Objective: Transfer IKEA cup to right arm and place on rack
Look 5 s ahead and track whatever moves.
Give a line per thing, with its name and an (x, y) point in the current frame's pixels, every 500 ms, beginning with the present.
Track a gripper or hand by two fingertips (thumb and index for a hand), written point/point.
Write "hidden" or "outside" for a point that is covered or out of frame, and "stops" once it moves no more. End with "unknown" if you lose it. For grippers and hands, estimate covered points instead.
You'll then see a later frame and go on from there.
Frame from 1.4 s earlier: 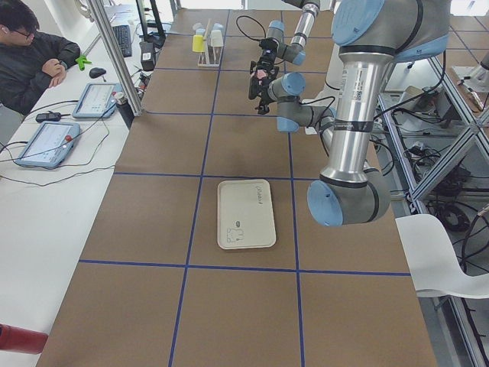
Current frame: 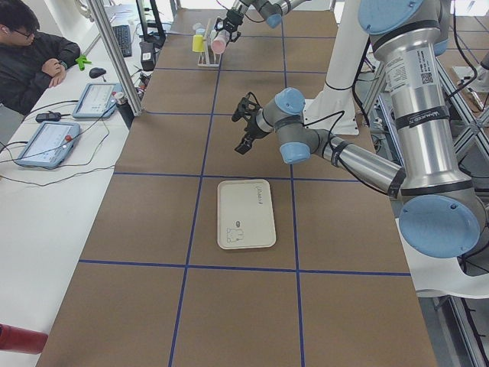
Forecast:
pink cup: (219, 44) (217, 35) (215, 27) (214, 21) (216, 25) (216, 29) (215, 32) (215, 36) (216, 40) (215, 43) (215, 44)
robot's right gripper: (224, 43)/(214, 36) (215, 21)/(207, 15) (215, 12)/(207, 8) (218, 16)/(210, 14) (220, 20)/(212, 19) (220, 23)/(212, 23) (219, 25)/(211, 26) (218, 28)/(211, 29) (219, 31)/(210, 32) (219, 27)/(208, 27) (217, 14)/(206, 10)

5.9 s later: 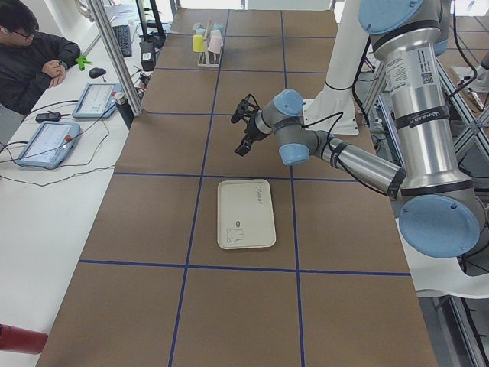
human hand on the left: (58, 74)/(51, 86) (58, 75)/(51, 86) (58, 76)/(51, 86) (57, 77)/(51, 86) (57, 77)/(51, 86) (57, 77)/(51, 86) (54, 73)/(48, 80) stops
human hand on the right: (59, 62)/(64, 68) (60, 62)/(66, 68) (62, 62)/(67, 69) (63, 62)/(69, 69) (63, 62)/(69, 69) (63, 61)/(70, 69) (78, 59)/(87, 64) (86, 58)/(95, 62) (84, 58)/(94, 63) stops
robot's left gripper: (237, 152)/(245, 134) (234, 160)/(247, 145) (223, 190)/(237, 174) (222, 241)/(233, 220) (243, 266)/(248, 237) (257, 271)/(259, 242) (257, 265)/(261, 238) (252, 257)/(256, 231) (249, 254)/(254, 228) stops
robot's right gripper: outside outside (253, 1)/outside (258, 3)/outside stops

